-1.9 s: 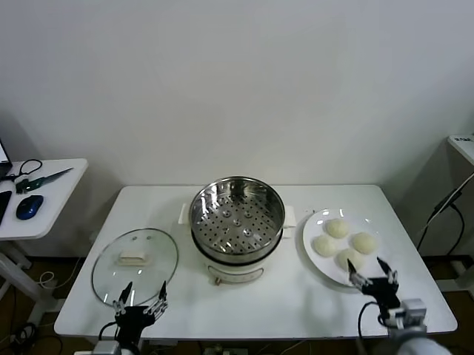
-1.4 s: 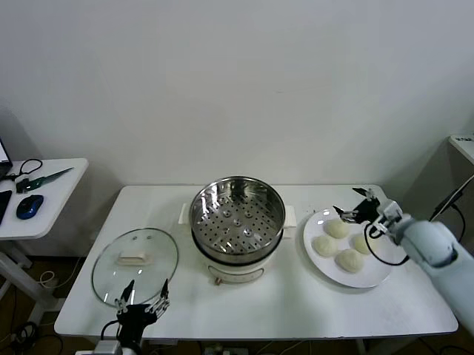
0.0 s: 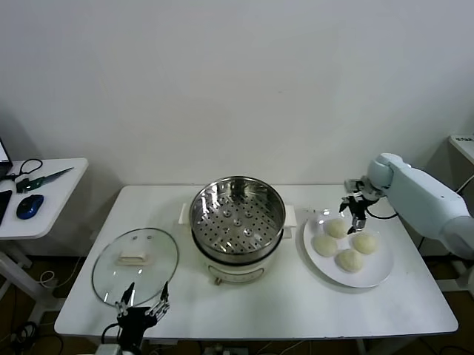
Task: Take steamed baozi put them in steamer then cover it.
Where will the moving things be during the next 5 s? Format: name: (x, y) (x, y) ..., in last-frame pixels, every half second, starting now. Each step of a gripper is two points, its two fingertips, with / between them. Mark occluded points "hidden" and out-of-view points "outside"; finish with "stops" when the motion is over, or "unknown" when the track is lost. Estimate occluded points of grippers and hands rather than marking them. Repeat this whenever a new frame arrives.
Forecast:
white baozi: (338, 228) (336, 227) (334, 226) (330, 204) (272, 169) (244, 192) (241, 197) (239, 200) stops
robot's right gripper: (341, 215)/(348, 238) (337, 218)/(344, 240) (337, 220)/(342, 236) (315, 177)/(324, 193) (251, 174)/(271, 183) (234, 195)/(253, 199) (231, 200)/(250, 203) (230, 191)/(256, 198) (293, 172)/(314, 193) (338, 212)/(347, 238) (335, 229)/(341, 255)

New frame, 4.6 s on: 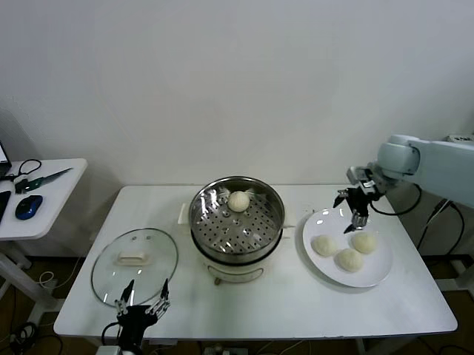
white baozi: (325, 246) (325, 246) (325, 246) (324, 222) (299, 214) (259, 216) (220, 218) (212, 220) stops
robot's right gripper: (339, 218)/(347, 244) (333, 231)/(338, 256) (327, 238)/(330, 257) (327, 216)/(330, 235) (278, 169)/(282, 190) (226, 199)/(230, 220) (215, 211)/(217, 231) (220, 203)/(225, 229) (304, 190)/(313, 217) (355, 234)/(364, 261) (354, 246)/(360, 272)

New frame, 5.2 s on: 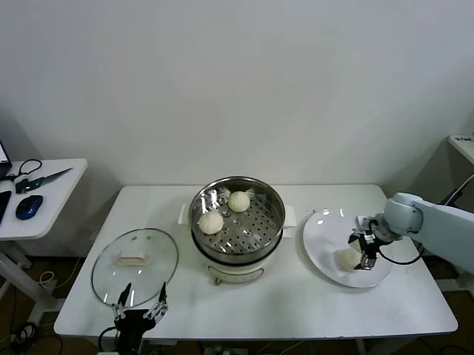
white baozi: (350, 260) (350, 260) (344, 244) (312, 193) (259, 211) (240, 237) (236, 241) stops
robot's right gripper: (351, 246)/(357, 273) (351, 250)/(355, 273) (347, 241)/(351, 260) (295, 174)/(310, 192) (238, 218)/(261, 225) (230, 243)/(252, 245) (224, 235)/(253, 239) (300, 187)/(325, 206) (364, 215)/(379, 239) (372, 228)/(383, 252) (365, 233)/(373, 255)

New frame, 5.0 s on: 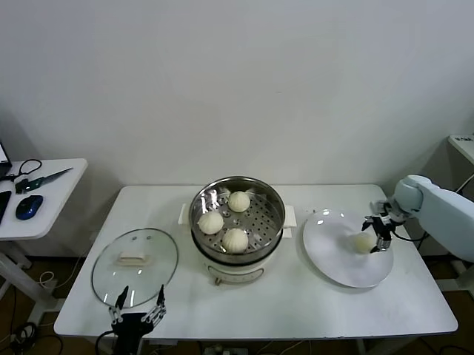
white baozi: (364, 243) (364, 236) (323, 184) (262, 197) (261, 205) (261, 213) (260, 220) stops
robot's left gripper: (128, 286)/(162, 285) (130, 285)/(164, 284) (131, 282)/(165, 281) (127, 281)/(161, 279) (127, 281)/(161, 280) (126, 281)/(161, 279) (128, 278)/(162, 276) (129, 264)/(163, 264) (126, 256)/(160, 259) (103, 246)/(139, 254) (111, 254)/(130, 269)
robot's right gripper: (365, 233)/(373, 255) (365, 224)/(371, 244) (311, 171)/(317, 193) (264, 191)/(270, 213) (262, 209)/(268, 230) (259, 205)/(267, 230) (256, 155)/(254, 182) (320, 130)/(300, 149) (370, 173)/(344, 184) (386, 246)/(358, 249) (383, 269)/(354, 269)

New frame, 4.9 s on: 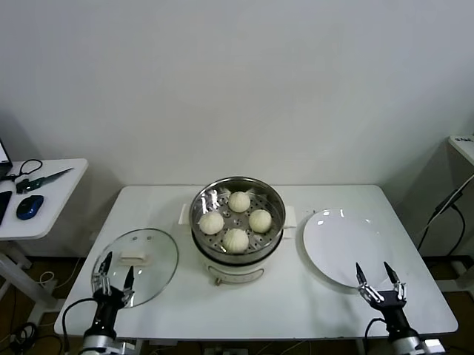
glass lid with white handle: (136, 267) (136, 267) (136, 267) (136, 267) (132, 268) (123, 247) (134, 210) (189, 200) (230, 205) (240, 211) (237, 214)
robot's left gripper: (111, 252)/(132, 266) (118, 253)/(129, 267) (122, 241)/(130, 255) (125, 244)/(128, 251) (125, 247)/(126, 249) (108, 228)/(109, 230) (116, 183)/(117, 185) (176, 174)/(177, 176) (223, 180)/(224, 182) (232, 185)/(232, 186) (230, 189)/(230, 191)
robot's right gripper: (383, 266)/(354, 267) (382, 276)/(353, 275) (383, 282)/(354, 280) (383, 283)/(354, 280) (384, 280)/(355, 278) (383, 280)/(354, 277) (378, 277)/(349, 275) (378, 273)/(348, 272) stops

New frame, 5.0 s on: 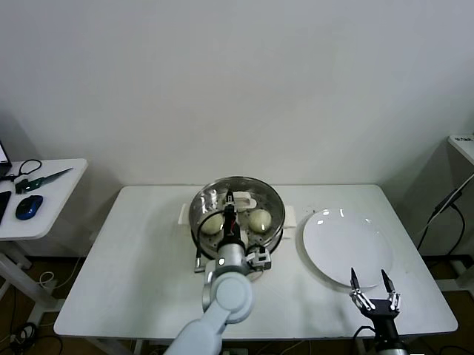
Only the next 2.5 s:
robot's left gripper: (230, 189)/(230, 191) (232, 190)/(233, 192) (234, 190)/(234, 195) (228, 188)/(235, 206) (167, 187)/(194, 205) (124, 231)/(158, 236)
robot's right gripper: (379, 273)/(349, 271) (379, 273)/(349, 271) (376, 272)/(346, 270) (370, 276)/(340, 275) (367, 270)/(336, 270) (364, 269)/(334, 270)

